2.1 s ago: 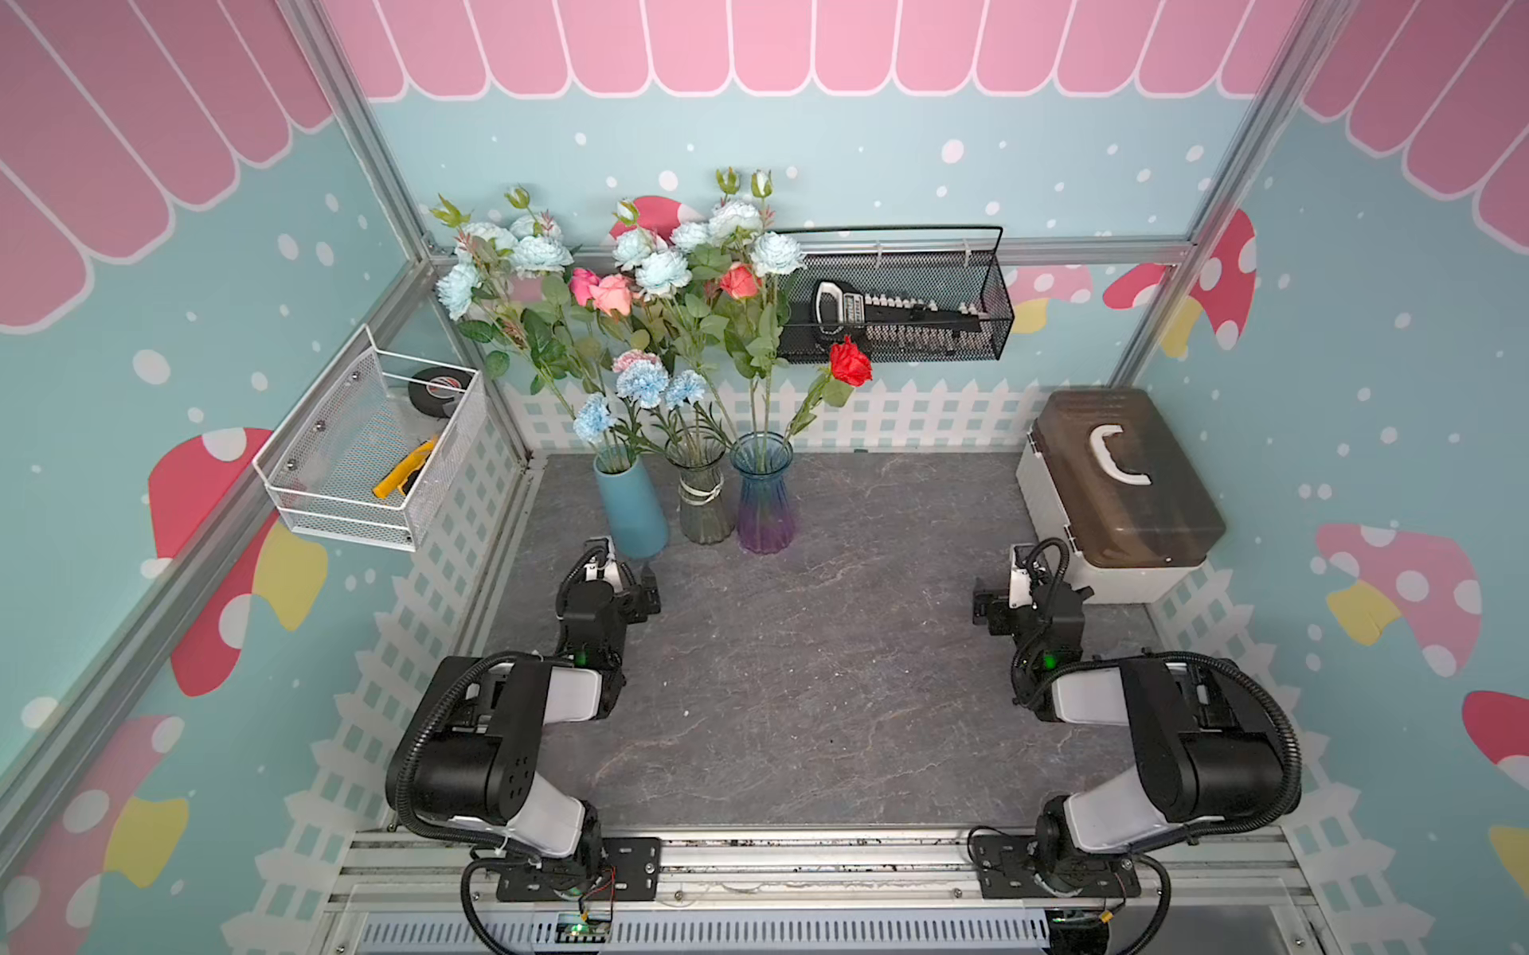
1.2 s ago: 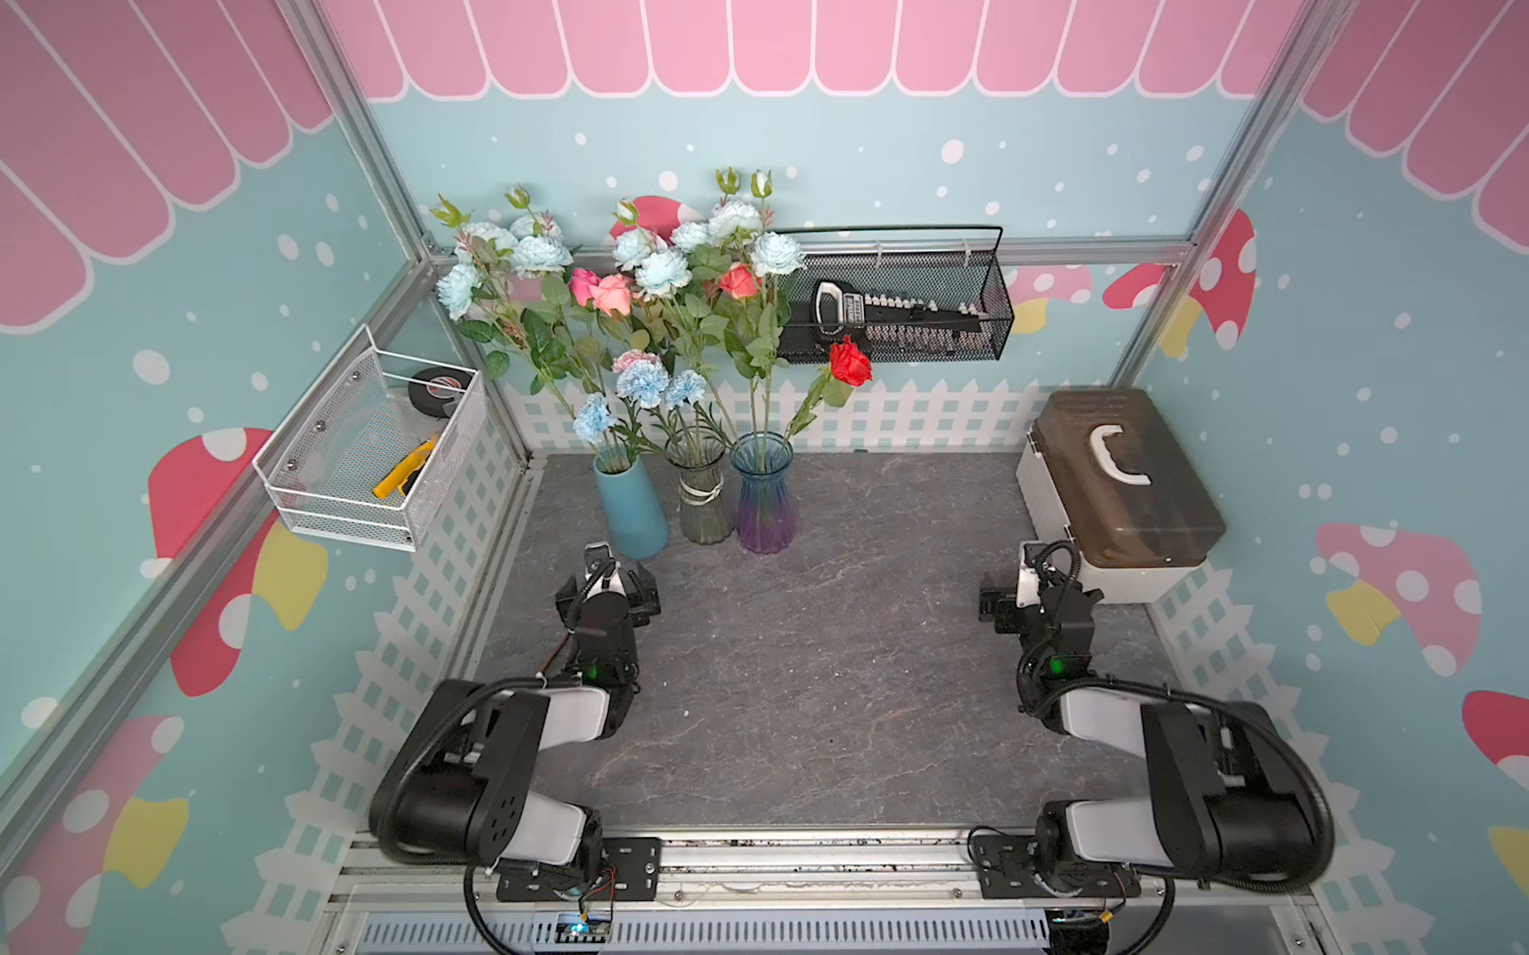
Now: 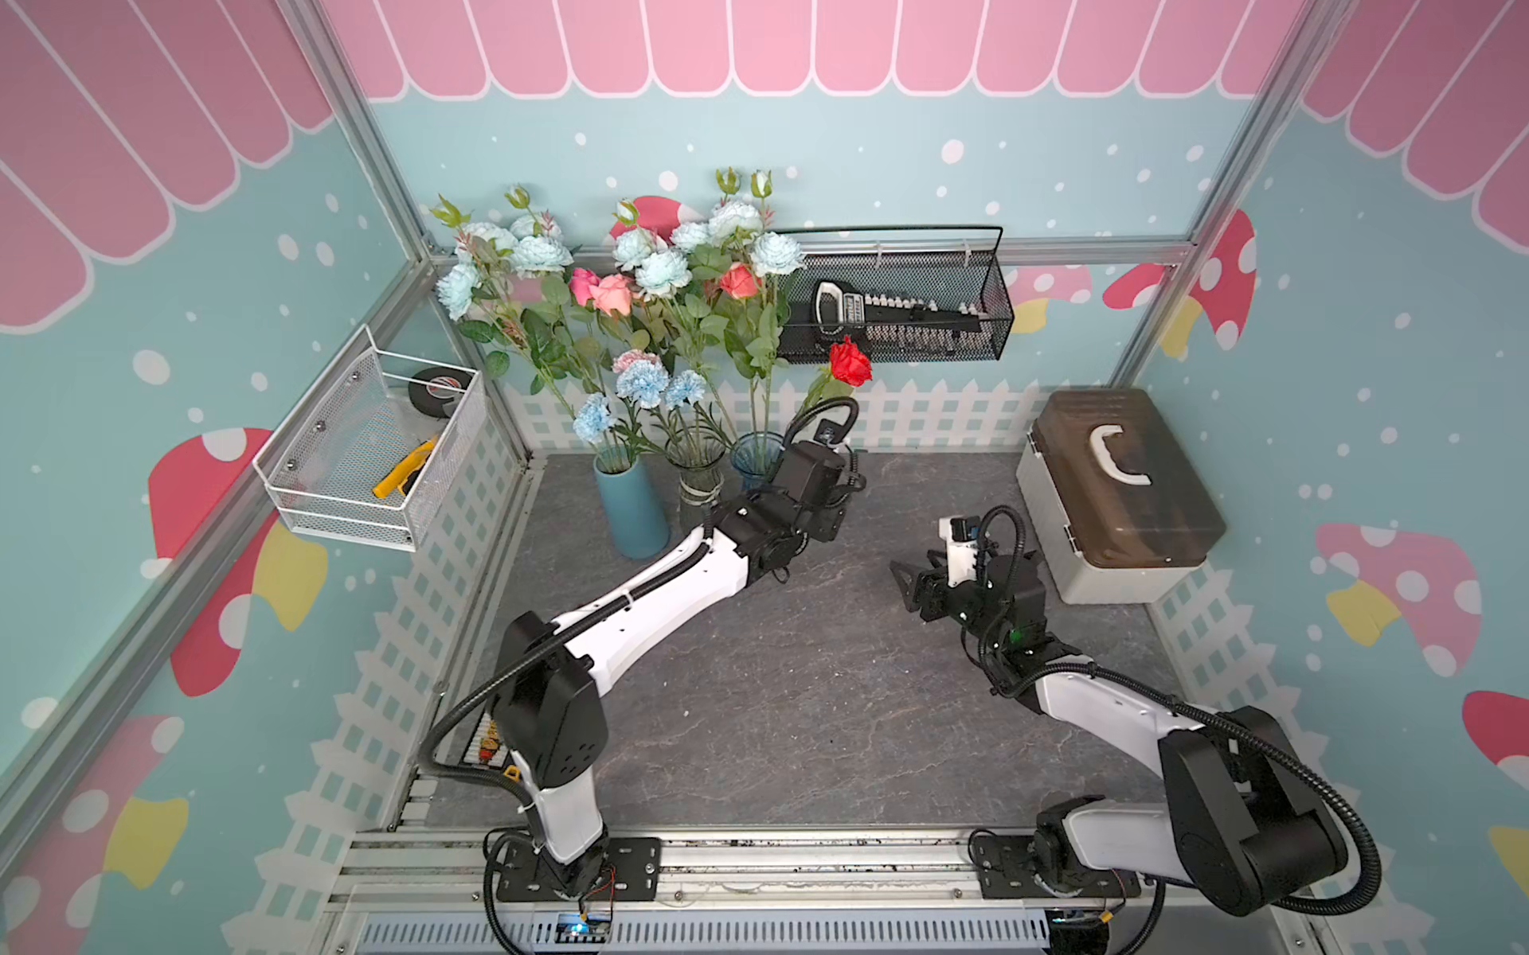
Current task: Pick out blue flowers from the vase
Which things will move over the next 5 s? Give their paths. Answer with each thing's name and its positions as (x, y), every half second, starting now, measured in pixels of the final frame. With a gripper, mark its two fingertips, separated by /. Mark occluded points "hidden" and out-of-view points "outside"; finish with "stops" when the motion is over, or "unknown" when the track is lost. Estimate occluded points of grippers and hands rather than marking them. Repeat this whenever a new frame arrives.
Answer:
blue-purple glass vase: (764, 494) (764, 494) (765, 495) (766, 496) (773, 505) (800, 544) (830, 583) (859, 616) (875, 638) (883, 646) (890, 658)
blue carnation: (717, 435) (717, 435) (716, 437) (714, 441) (717, 450) (744, 482) (784, 512) (833, 540) (856, 562) (862, 573) (867, 585)
pale blue peony stem: (698, 353) (698, 353) (695, 355) (691, 357) (693, 364) (715, 396) (764, 419) (835, 438) (865, 460) (872, 467) (881, 478)
pale blue peony stem: (760, 334) (760, 334) (759, 335) (758, 336) (758, 344) (759, 380) (801, 407) (882, 431) (914, 456) (926, 464) (941, 479)
red rose: (812, 415) (812, 415) (809, 416) (804, 417) (802, 422) (808, 443) (844, 471) (913, 517) (946, 550) (950, 552) (958, 567)
coral pink rose: (750, 372) (750, 372) (749, 374) (747, 376) (748, 384) (761, 417) (802, 447) (867, 477) (894, 501) (902, 509) (913, 521)
robot's left gripper: (788, 476)/(833, 495) (773, 447)/(808, 463) (763, 469)/(794, 484) (771, 471)/(793, 482) (773, 477)/(778, 480) (806, 510)/(810, 513) (843, 561)/(846, 566) (892, 608)/(895, 613) (903, 630)/(905, 635) (908, 634)/(911, 639) (911, 645)/(914, 650)
robot's right gripper: (893, 563)/(926, 555) (891, 566)/(924, 557) (889, 567)/(921, 559) (889, 568)/(921, 559) (888, 568)/(920, 560) (888, 569)/(920, 561) (893, 565)/(925, 558) (930, 565)/(969, 564) (943, 563)/(987, 567) stops

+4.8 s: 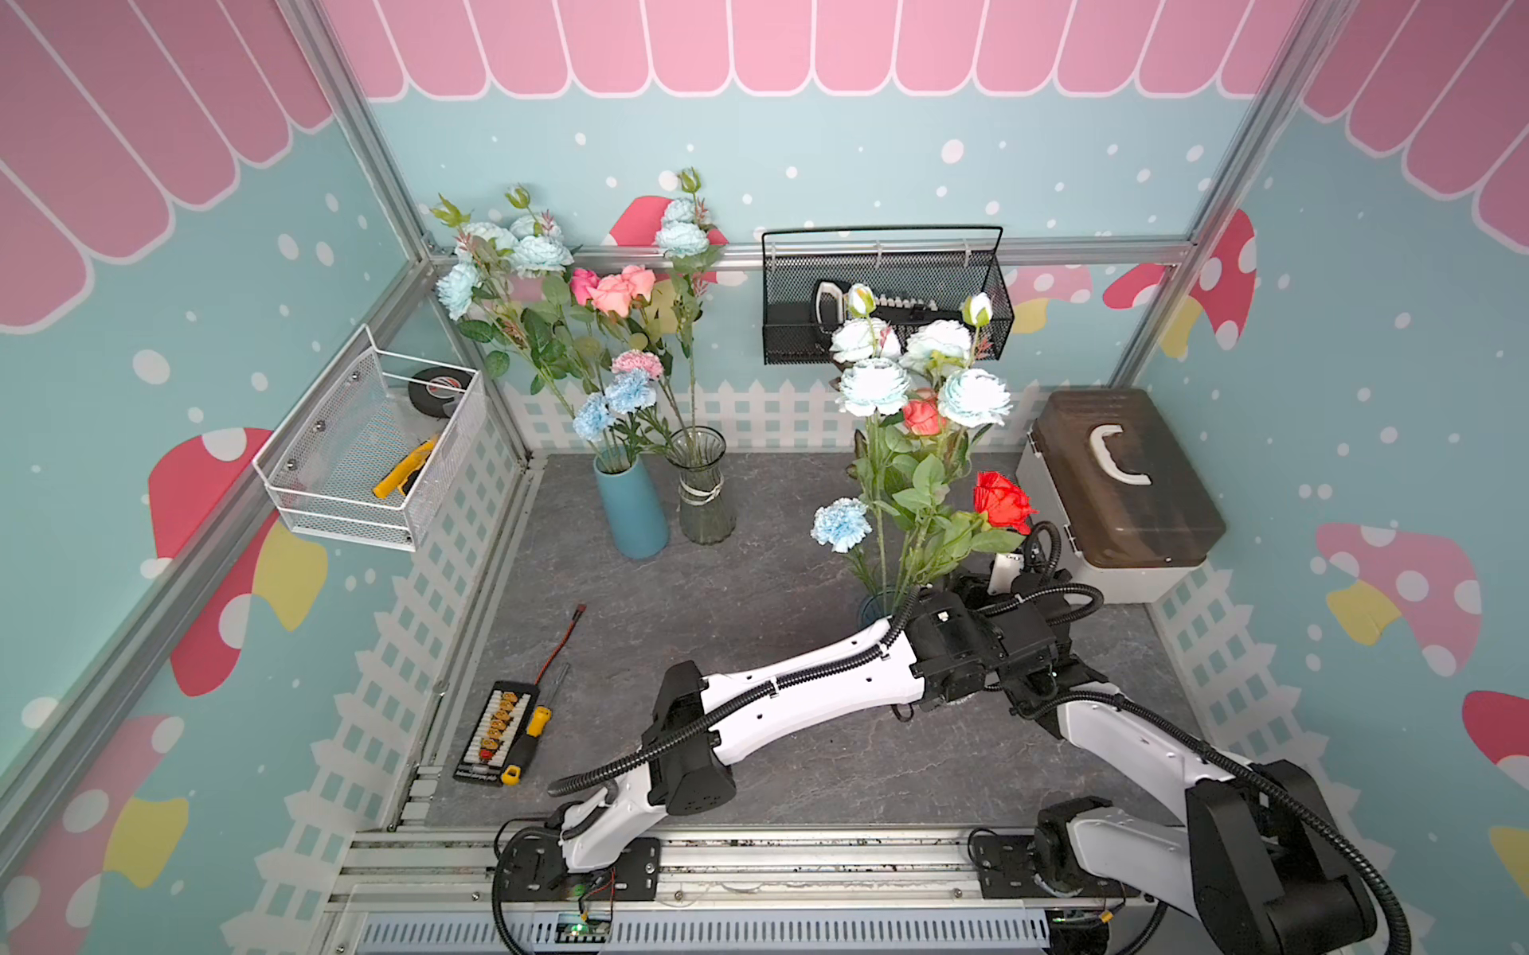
robot's left gripper: (912, 644)/(915, 649) (912, 664)/(914, 669) (896, 658)/(899, 665) (900, 619)/(914, 649) (866, 555)/(912, 600) (754, 564)/(799, 588) (733, 591)/(773, 606) (754, 597)/(791, 609) (779, 604)/(813, 618) (797, 600)/(831, 615) (807, 601)/(841, 619)
robot's right gripper: (945, 562)/(988, 566) (940, 565)/(990, 570) (950, 577)/(1004, 583) (947, 582)/(1000, 588) (948, 583)/(995, 588) (950, 584)/(989, 587) (972, 593)/(1002, 588) (888, 634)/(906, 620) (866, 621)/(878, 613) stops

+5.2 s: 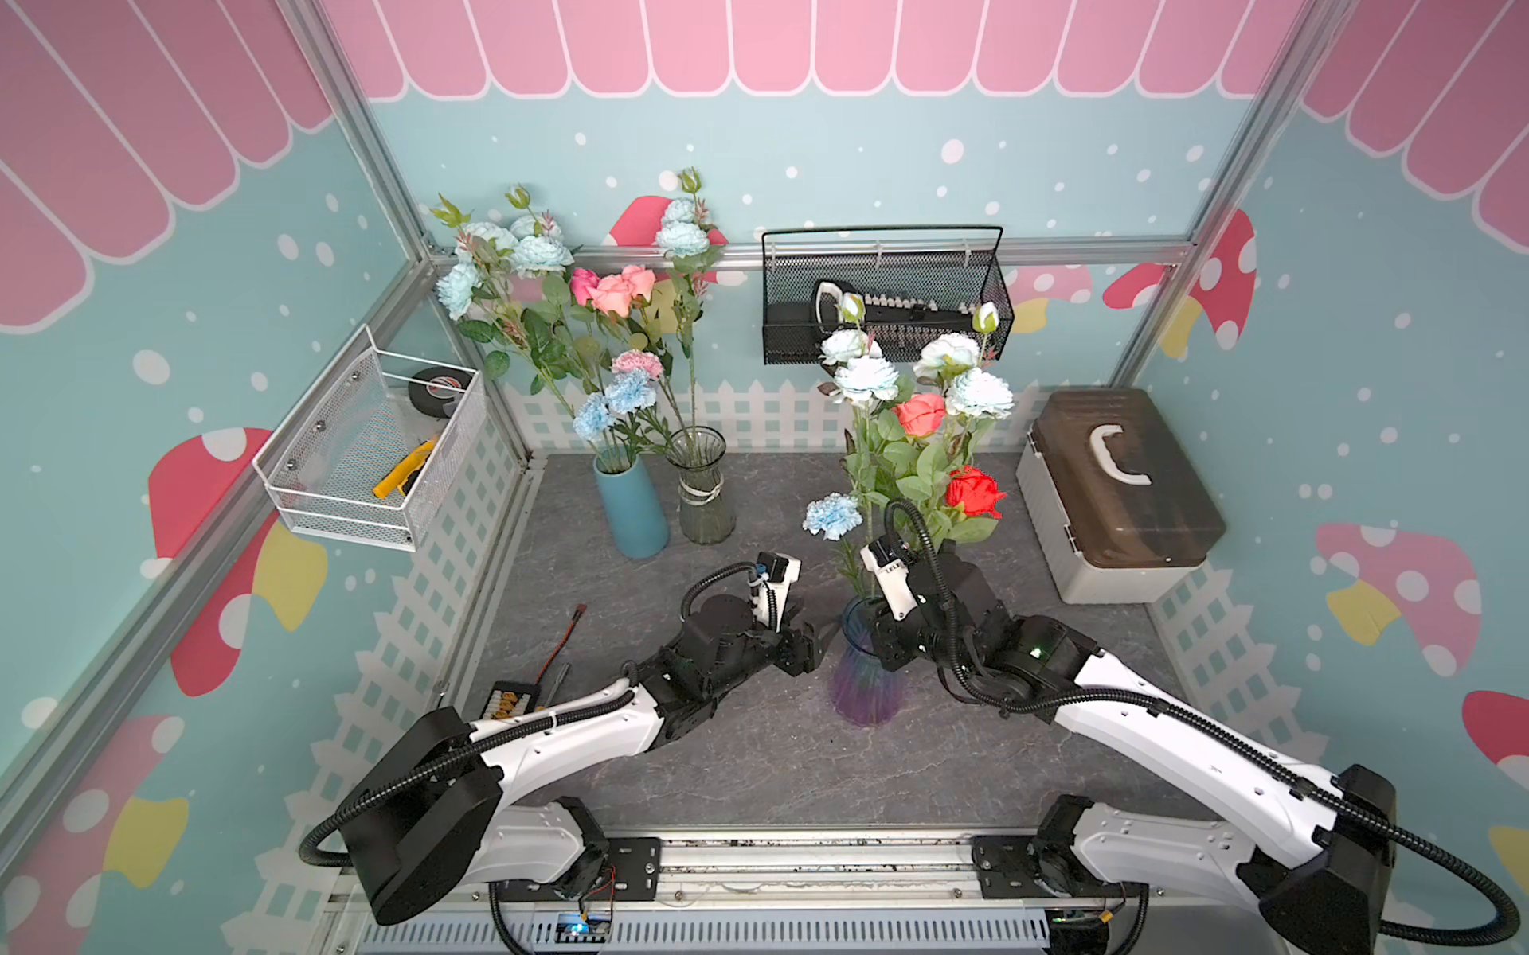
blue carnation: (853, 575) (848, 578) (853, 582) (858, 556) (854, 510) (848, 466) (825, 448) (772, 493) (773, 496) (764, 478) (739, 498)
pale blue peony stem: (937, 477) (961, 486) (961, 489) (975, 496) (981, 499) stops
robot's left gripper: (808, 602)/(842, 620) (813, 605)/(847, 624) (811, 603)/(846, 622) (794, 596)/(831, 615) (757, 578)/(797, 600) (750, 525)/(788, 555) (756, 504)/(787, 533) (772, 537)/(793, 566) (785, 552)/(794, 565) (782, 550)/(782, 551) (745, 562)/(746, 562)
robot's right gripper: (859, 614)/(870, 608) (855, 611)/(862, 607) (854, 613)/(856, 612) (856, 593)/(859, 591) (859, 544)/(861, 543) (848, 496)/(850, 494) (818, 490)/(820, 488) (778, 544)/(779, 541) (785, 543)/(786, 541) (782, 552)/(796, 521) (837, 576)/(857, 528)

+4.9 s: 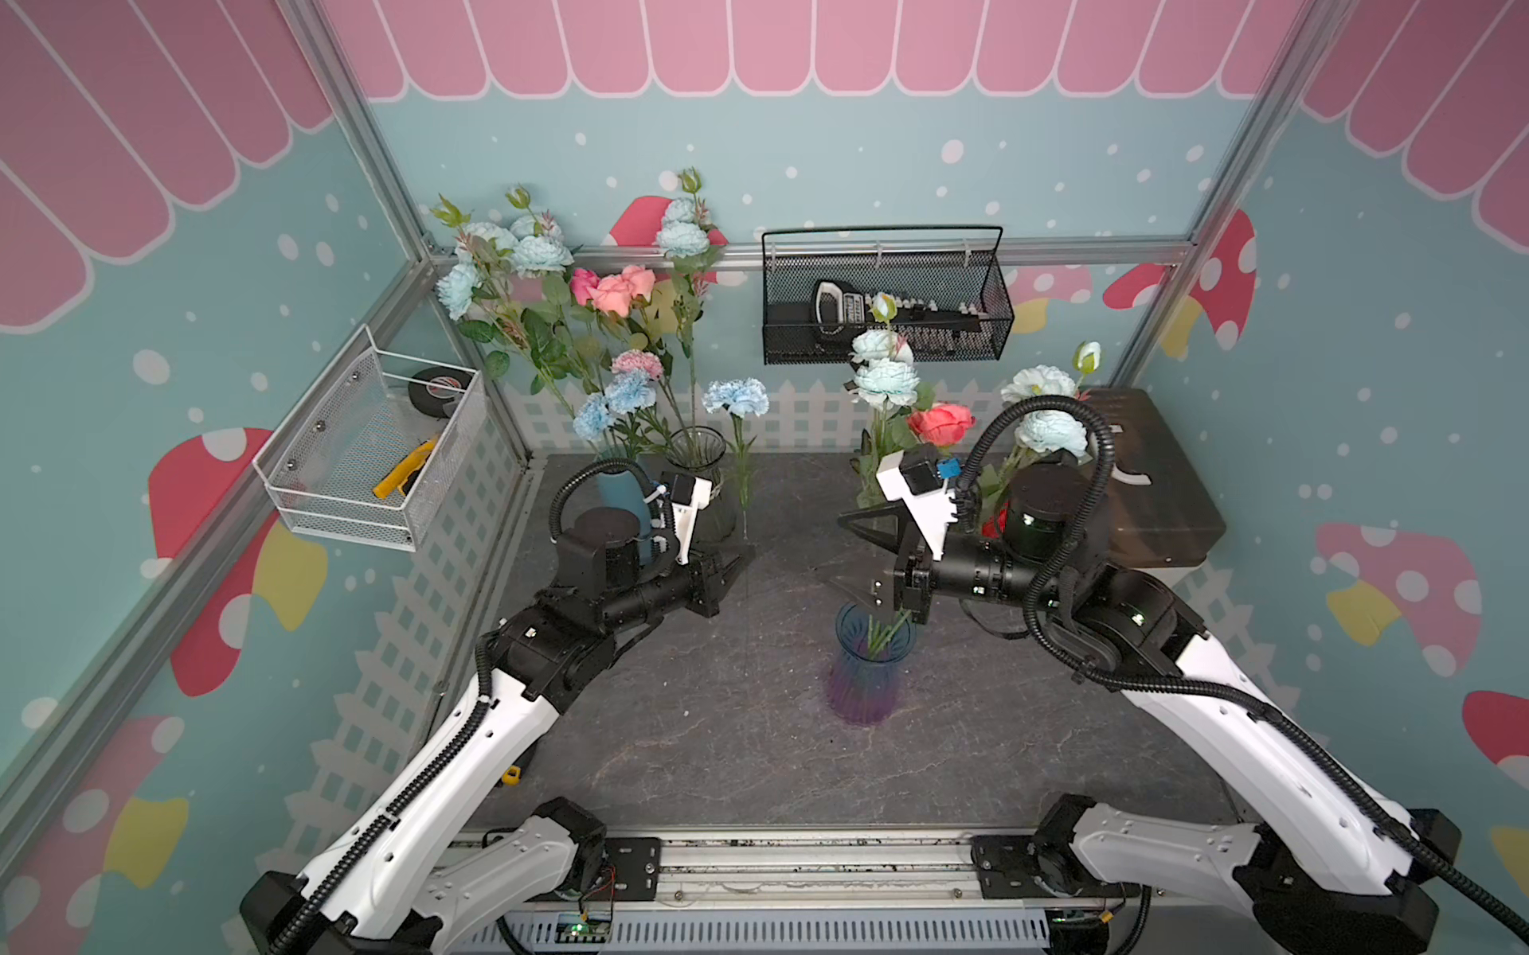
blue carnation: (743, 480) (723, 571) (698, 624) (675, 637) (658, 644) (642, 652) stops
robot's left gripper: (751, 553)/(752, 553) (735, 629)/(737, 629) (723, 663)/(724, 663) (679, 671)/(680, 671) (647, 674)/(649, 674) (636, 673)/(638, 673) (648, 612)/(696, 613) (731, 552)/(776, 557) (738, 573)/(778, 583) (739, 574)/(779, 587) (751, 574)/(789, 589)
robot's right gripper: (820, 571)/(839, 525) (897, 556)/(932, 512) (945, 549)/(994, 510) (958, 554)/(1019, 513) (980, 562)/(1055, 519) (962, 561)/(1035, 518) (945, 561)/(1016, 517) (881, 567)/(923, 531) (858, 576)/(891, 554) (865, 558)/(897, 544) (868, 551)/(895, 543)

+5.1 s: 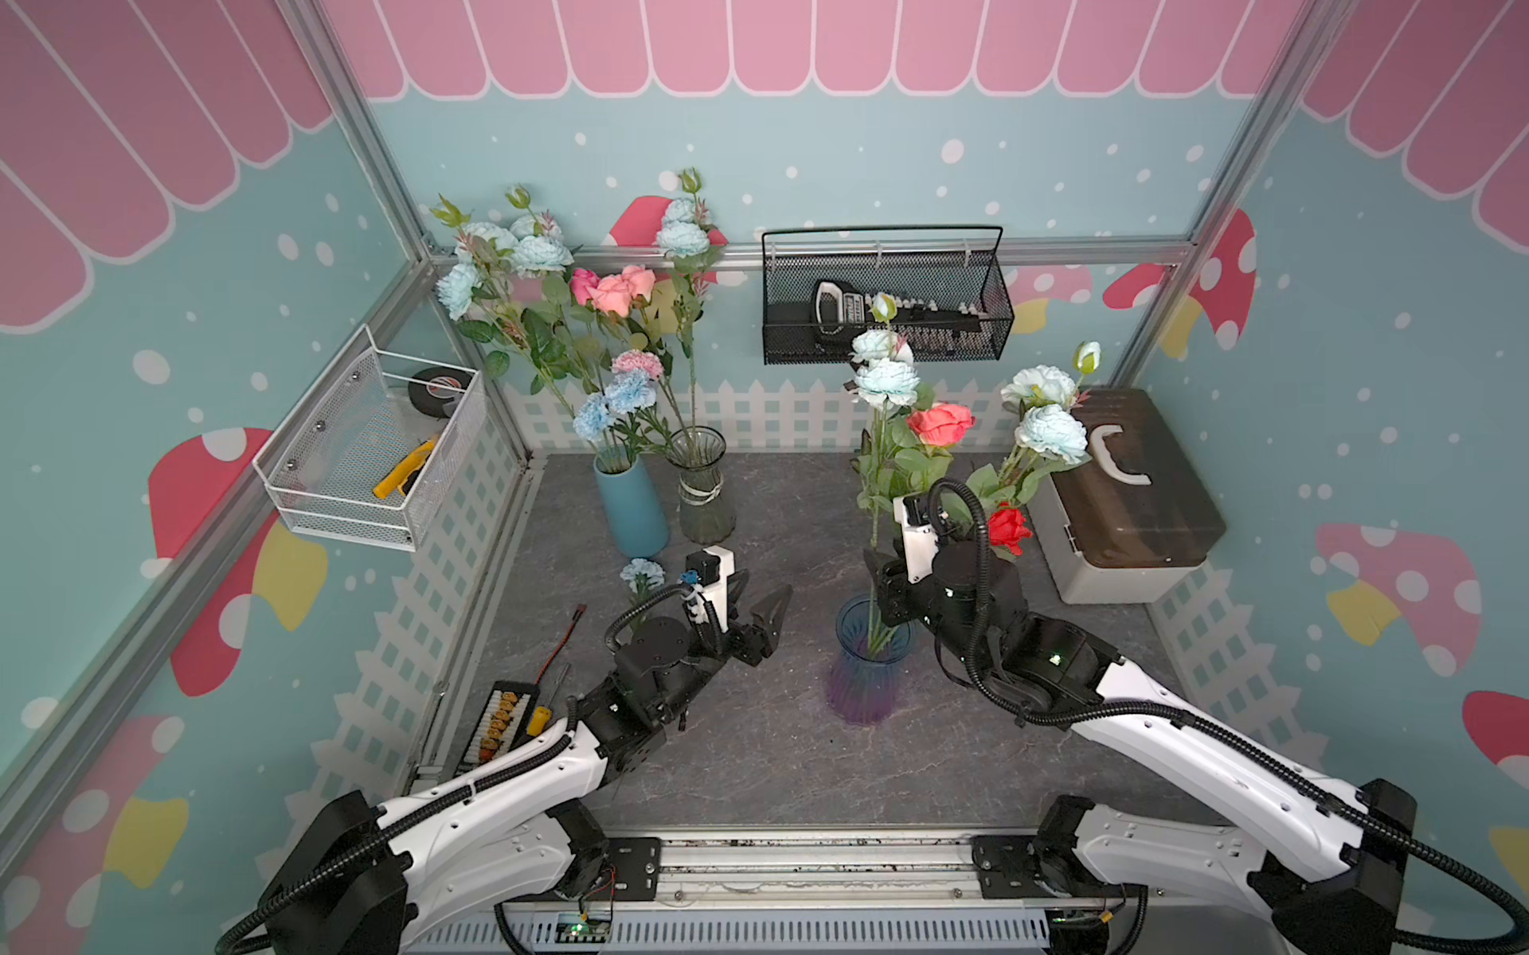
pale blue peony stem: (879, 475) (879, 475) (879, 475) (860, 473) (859, 435) (870, 352) (854, 289) (830, 313) (805, 389) (803, 389) (769, 403)
robot's left gripper: (752, 574)/(790, 590) (755, 574)/(792, 591) (755, 575)/(793, 592) (755, 575)/(793, 592) (757, 576)/(794, 593) (757, 577)/(794, 593) (753, 577)/(791, 591) (725, 570)/(765, 581) (725, 526)/(760, 560) (790, 552)/(810, 579) (800, 557)/(809, 572)
robot's right gripper: (866, 553)/(892, 544) (864, 555)/(886, 548) (858, 560)/(875, 555) (851, 561)/(854, 560) (848, 535)/(851, 534) (855, 473)/(857, 471) (836, 439)/(839, 437) (817, 454)/(820, 451) (799, 507)/(801, 505) (789, 517)/(791, 514) (769, 536)/(770, 534)

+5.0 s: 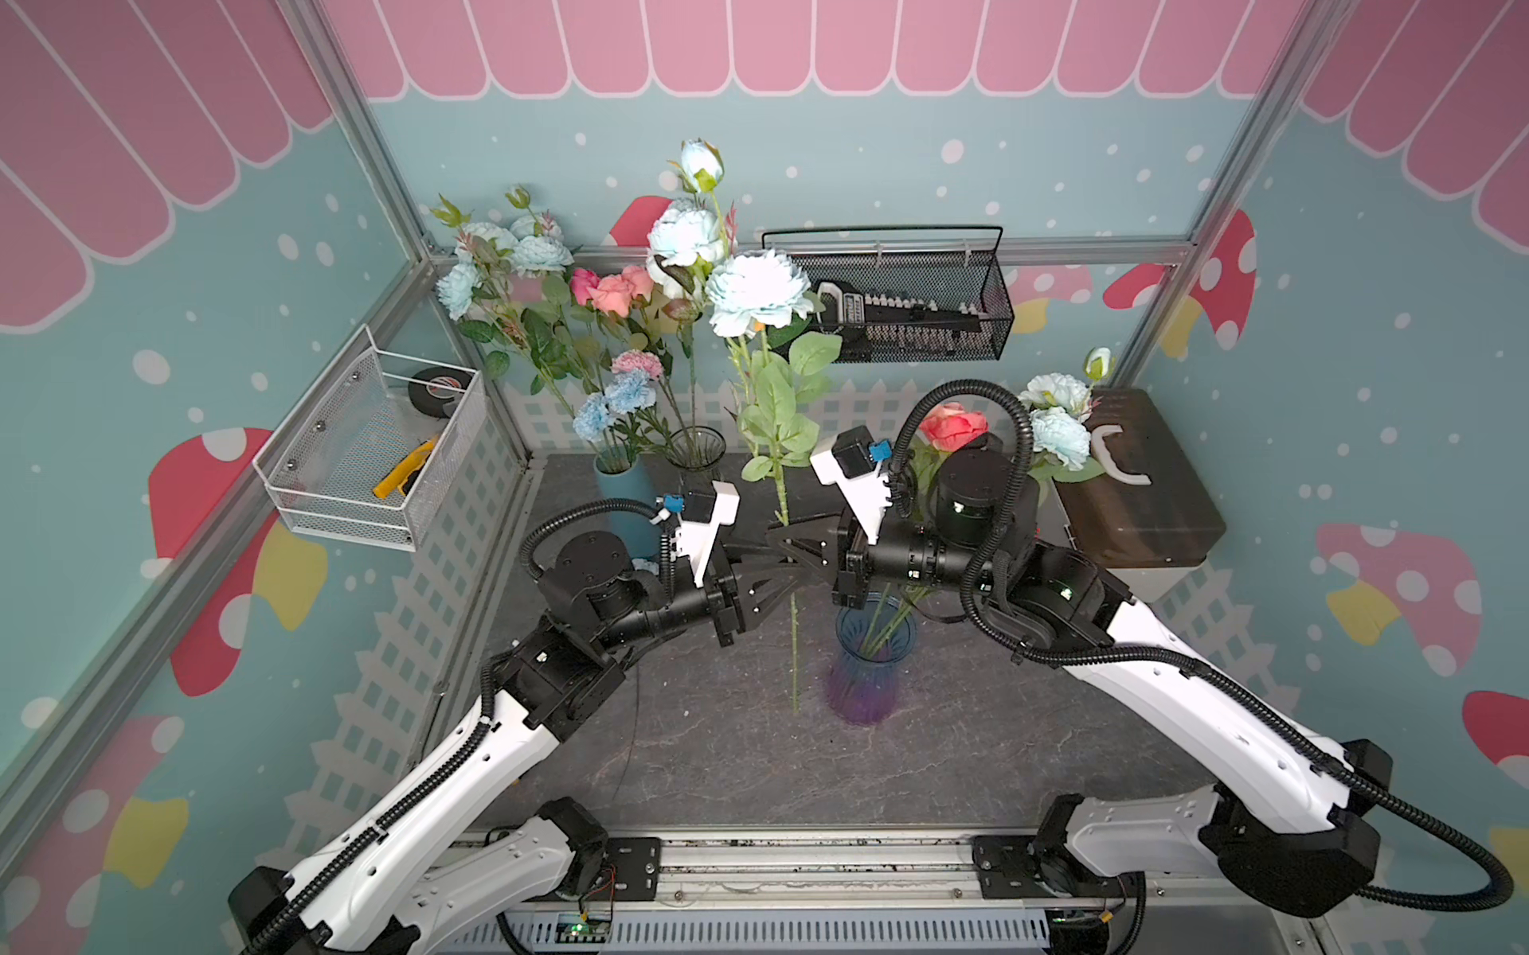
pale blue peony stem: (769, 403) (754, 412) (747, 453) (746, 517) (755, 563) (757, 590) stops
robot's left gripper: (800, 557)/(809, 572) (788, 554)/(789, 555) (751, 567)/(753, 567) (747, 595)/(749, 595) (766, 611)/(768, 611) (765, 627)/(766, 627) (760, 630)/(769, 629) (754, 615)/(779, 616) (761, 574)/(788, 580) (781, 572)/(806, 587) (837, 585)/(864, 609)
robot's right gripper: (769, 536)/(770, 534) (763, 547)/(778, 521) (817, 536)/(849, 492) (840, 532)/(877, 490) (863, 534)/(906, 490) (874, 535)/(920, 491) (875, 535)/(921, 491) (874, 533)/(917, 492) (860, 575)/(889, 544) (894, 653)/(917, 632) (969, 652)/(993, 642)

